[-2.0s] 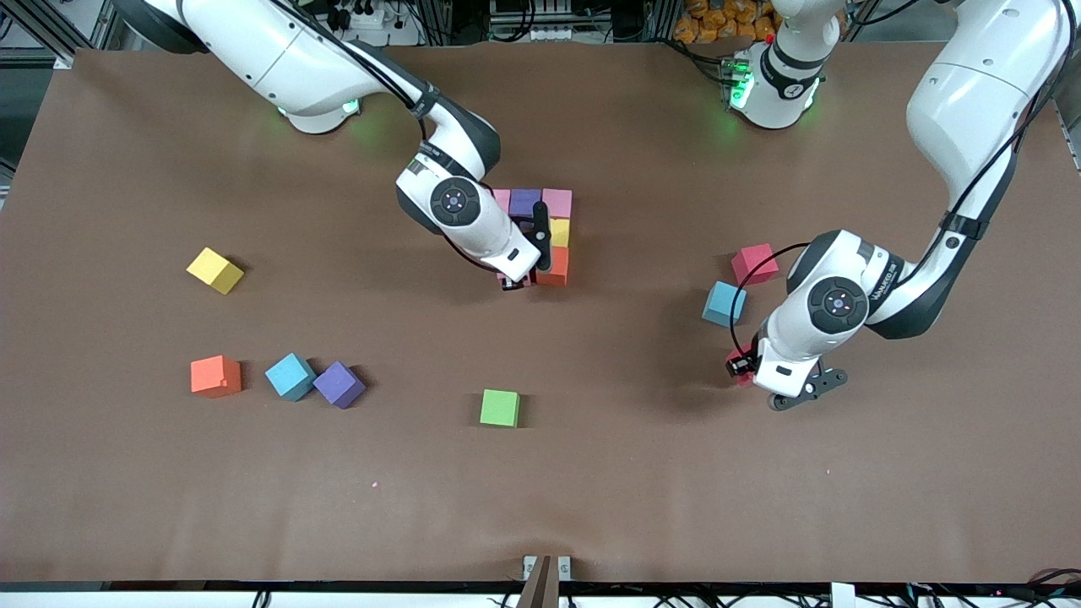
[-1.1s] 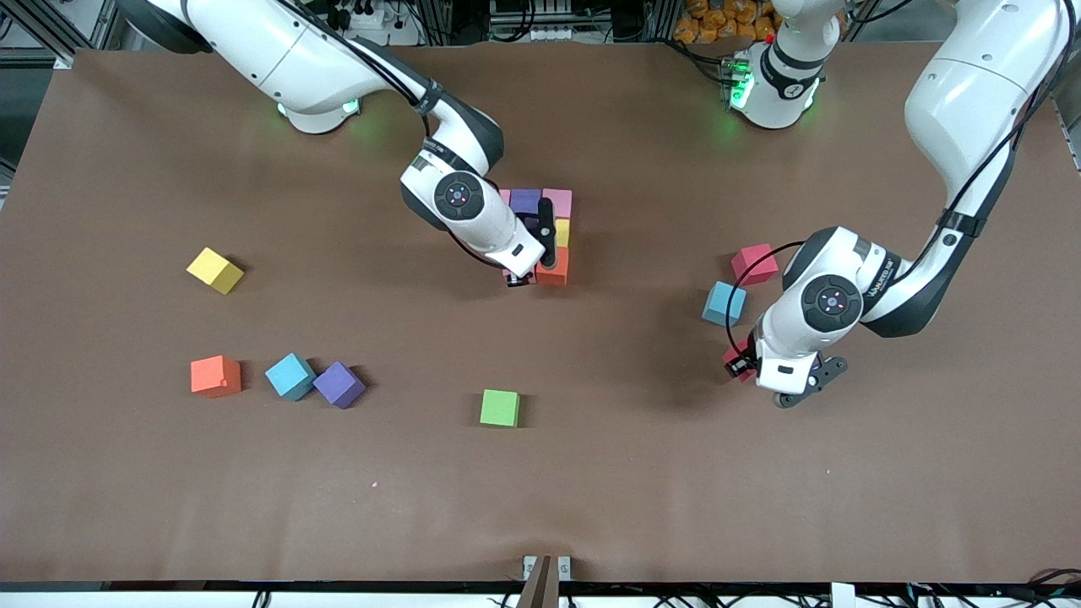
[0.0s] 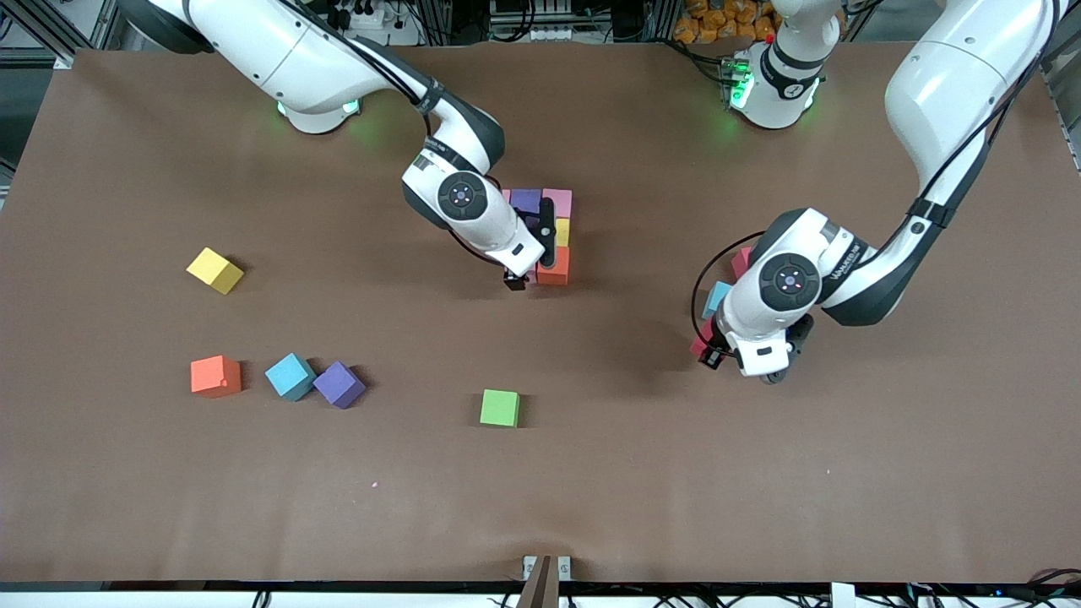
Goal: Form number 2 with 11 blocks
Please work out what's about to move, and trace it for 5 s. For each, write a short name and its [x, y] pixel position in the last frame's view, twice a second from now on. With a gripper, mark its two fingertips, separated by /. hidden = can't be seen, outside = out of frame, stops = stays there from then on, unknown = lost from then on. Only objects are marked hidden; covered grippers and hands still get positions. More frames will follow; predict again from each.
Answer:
red block: [709, 343] [707, 341] [707, 339] [706, 338] [699, 337] [679, 331] [627, 312] [585, 307] [558, 294] [531, 281] [504, 269]
robot's left gripper: [709, 356]/[723, 331] [702, 355]/[710, 327] [710, 358]/[717, 329] [707, 356]/[713, 327] [711, 359]/[714, 329] [684, 348]/[686, 318] [630, 329]/[631, 299] [588, 325]/[589, 295] [561, 314]/[561, 284] [532, 294]/[532, 266] [505, 283]/[505, 256]
robot's right gripper: [524, 279]/[524, 238] [521, 270]/[522, 227] [500, 315]/[507, 270] [459, 381]/[475, 335] [447, 423]/[466, 378] [338, 450]/[364, 405] [302, 421]/[336, 381] [298, 405]/[332, 369] [313, 401]/[346, 366] [327, 400]/[358, 366] [337, 399]/[357, 374]

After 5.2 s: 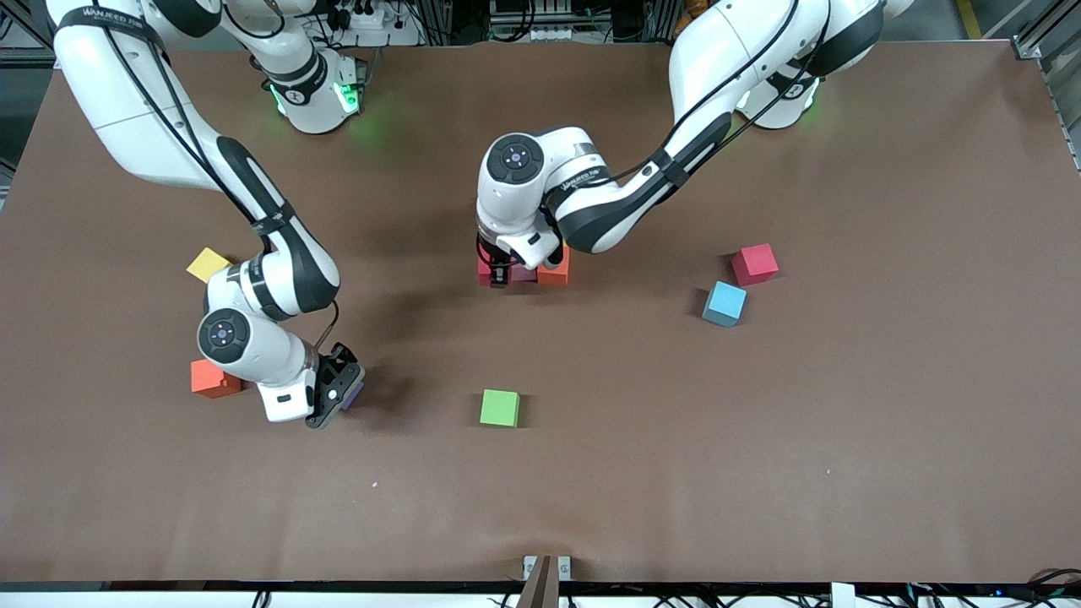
purple block: [341, 385] [324, 383] [313, 386] [302, 388] [299, 387] [296, 386] [294, 385] [296, 385] [298, 385] [302, 385] [317, 382]
robot's left gripper: [495, 280]/[495, 253] [482, 277]/[482, 250] [481, 275]/[482, 250] [487, 278]/[488, 253] [484, 269]/[486, 245] [486, 272]/[488, 247] [488, 271]/[491, 246] [489, 270]/[493, 246] [492, 271]/[496, 246] [502, 277]/[507, 238] [501, 265]/[505, 224]
robot's right gripper: [331, 402]/[349, 379] [312, 399]/[329, 374] [296, 401]/[312, 376] [289, 403]/[306, 378] [280, 403]/[298, 378] [277, 401]/[294, 376] [278, 400]/[295, 375] [280, 400]/[297, 375] [283, 400]/[300, 374] [287, 400]/[303, 374] [303, 398]/[320, 372]

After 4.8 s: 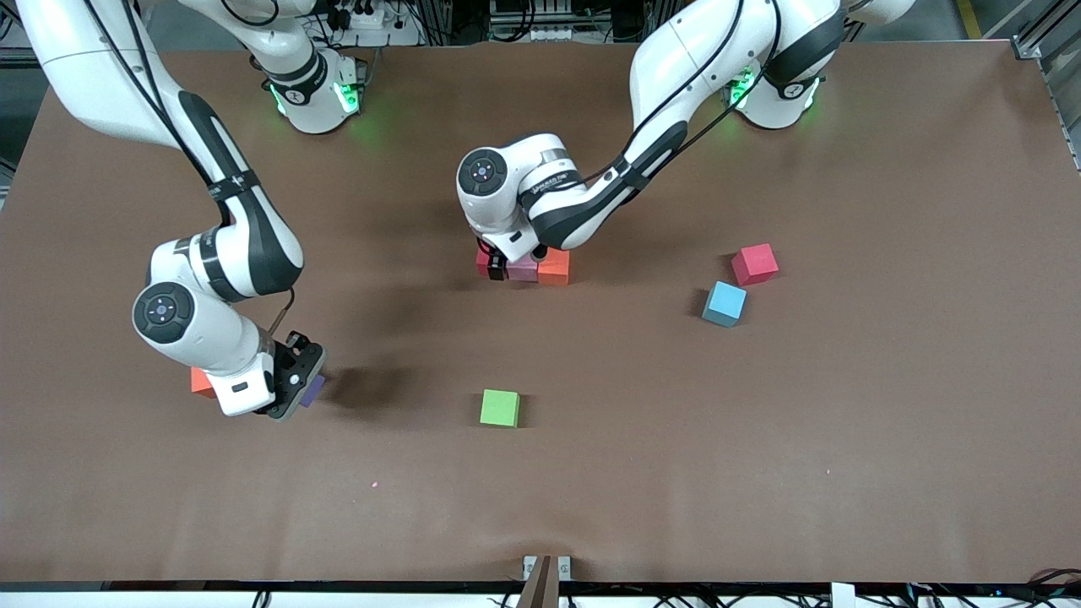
purple block: [304, 385] [339, 376] [377, 358] [417, 338] [446, 330] [467, 320] [480, 311] [485, 307] [488, 302] stops
robot's left gripper: [501, 270]/[504, 229] [509, 270]/[511, 228] [572, 317]/[569, 271] [662, 357]/[658, 307] [717, 366]/[717, 317] [744, 358]/[748, 310] [744, 354]/[764, 311] [731, 340]/[760, 304] [717, 332]/[737, 292] [714, 325]/[727, 284] [730, 331]/[738, 290]
robot's right gripper: [294, 400]/[310, 374] [329, 391]/[348, 367] [366, 374]/[391, 356] [412, 349]/[440, 338] [439, 335]/[466, 327] [453, 327]/[480, 324] [475, 310]/[501, 307] [473, 306]/[499, 306] [476, 303]/[502, 304] stops

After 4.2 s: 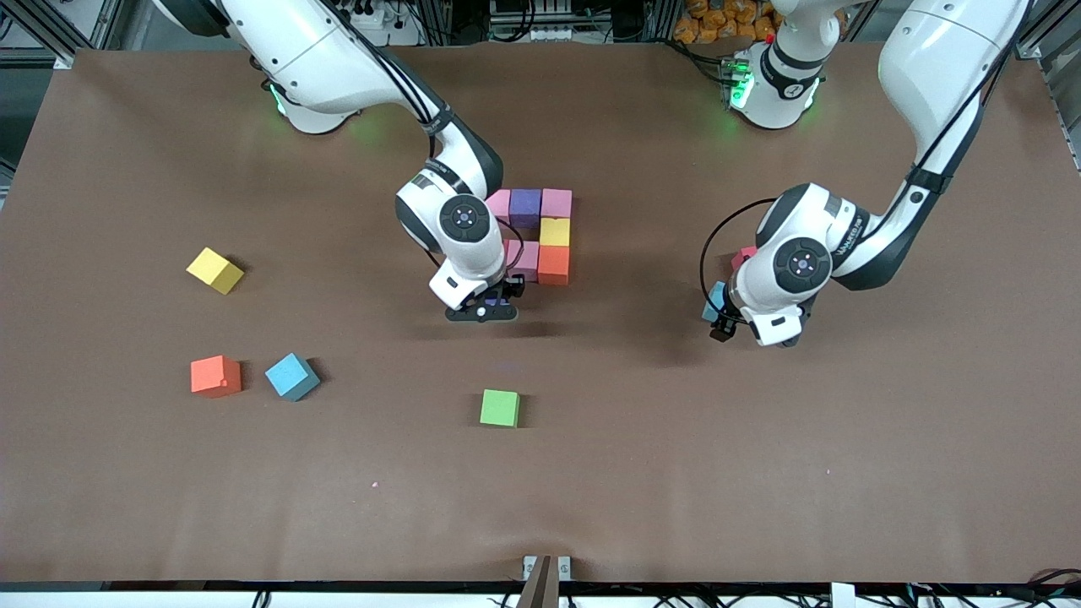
light blue block: [292, 377] [292, 377] [292, 377] [292, 377] [292, 377] [292, 377] [293, 376] [300, 375] [306, 374] [318, 371] [374, 356]
robot's right gripper: [478, 300]/[504, 300] [478, 298]/[503, 297] [472, 298]/[507, 297] [459, 299]/[504, 299] [375, 339]/[424, 335] [291, 368]/[339, 350] [267, 388]/[309, 359] [265, 397]/[304, 366] [277, 398]/[308, 372] [298, 393]/[322, 373] [391, 361]/[419, 349]

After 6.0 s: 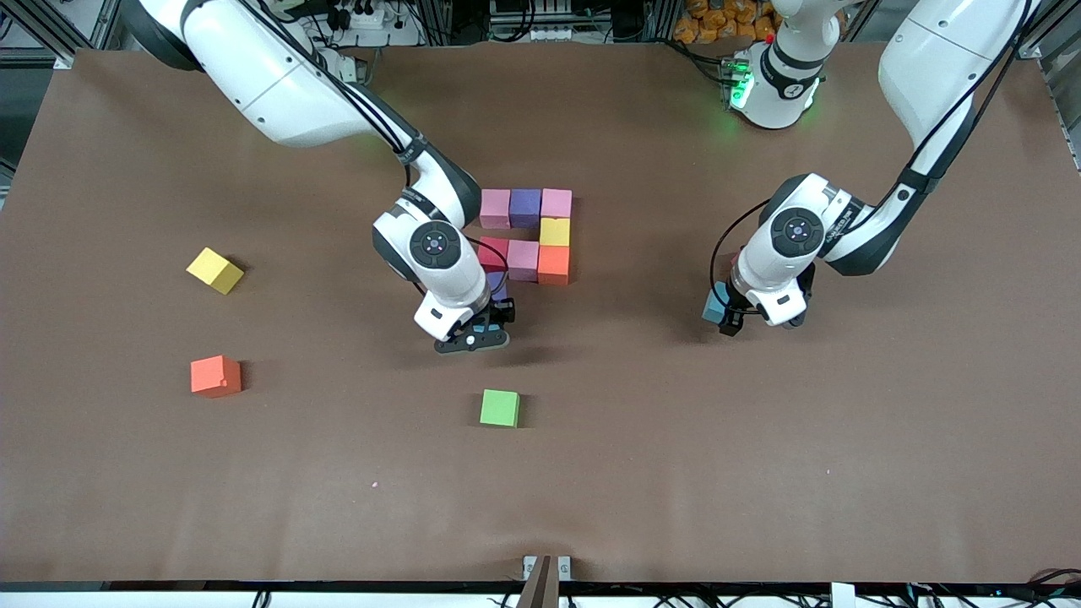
light blue block: [725, 304] [726, 318] [728, 333] [723, 339] [707, 337] [676, 334] [628, 334] [592, 337] [574, 340] [563, 341] [553, 340]
robot's left gripper: [725, 327]/[734, 290] [732, 336]/[738, 307] [735, 352]/[739, 322] [731, 358]/[734, 327] [722, 358]/[724, 327] [685, 354]/[687, 321] [633, 351]/[635, 319] [595, 355]/[596, 324] [584, 362]/[585, 330] [568, 358]/[570, 327] [558, 356]/[560, 325]
robot's right gripper: [471, 331]/[499, 327] [481, 328]/[509, 325] [480, 331]/[508, 329] [477, 334]/[507, 330] [454, 335]/[500, 332] [419, 323]/[472, 321] [272, 294]/[335, 295] [155, 271]/[224, 273] [50, 260]/[124, 251] outside/[70, 221] outside/[49, 225]

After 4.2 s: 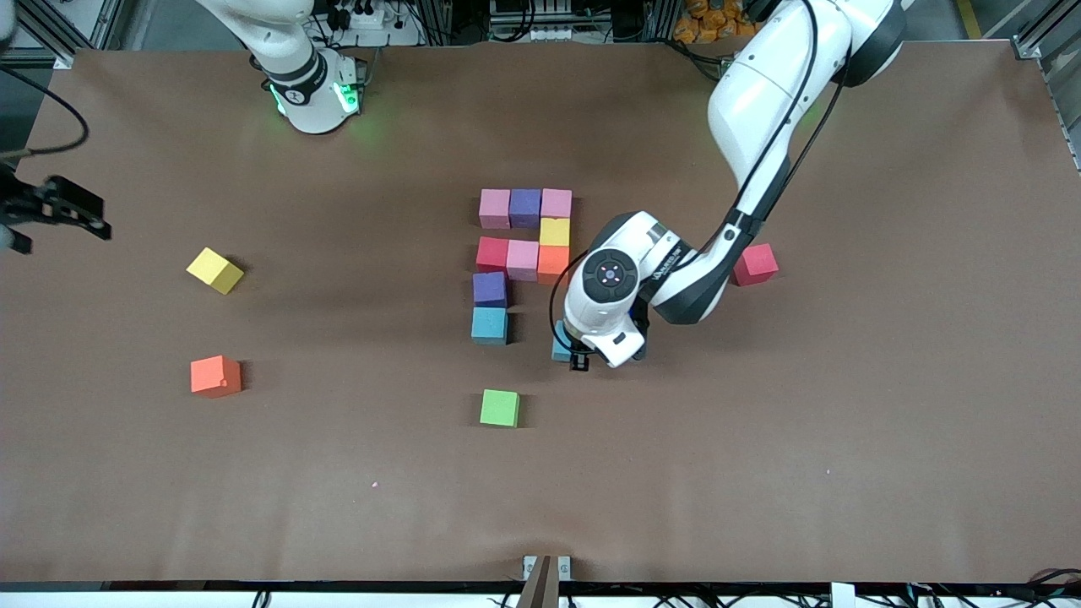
light blue block: [568, 341] [558, 340] [548, 340] [541, 336] [534, 333] [528, 331] [524, 330] stops
robot's left gripper: [575, 360]/[576, 329] [564, 357]/[566, 326] [554, 357]/[556, 326] [546, 354]/[548, 324] [540, 351]/[542, 321] [532, 348]/[534, 319] [529, 348]/[531, 318] [527, 348]/[529, 319] stops
robot's right gripper: [33, 246]/[106, 234] outside/[57, 220] outside/[48, 228] outside/[53, 228] stops

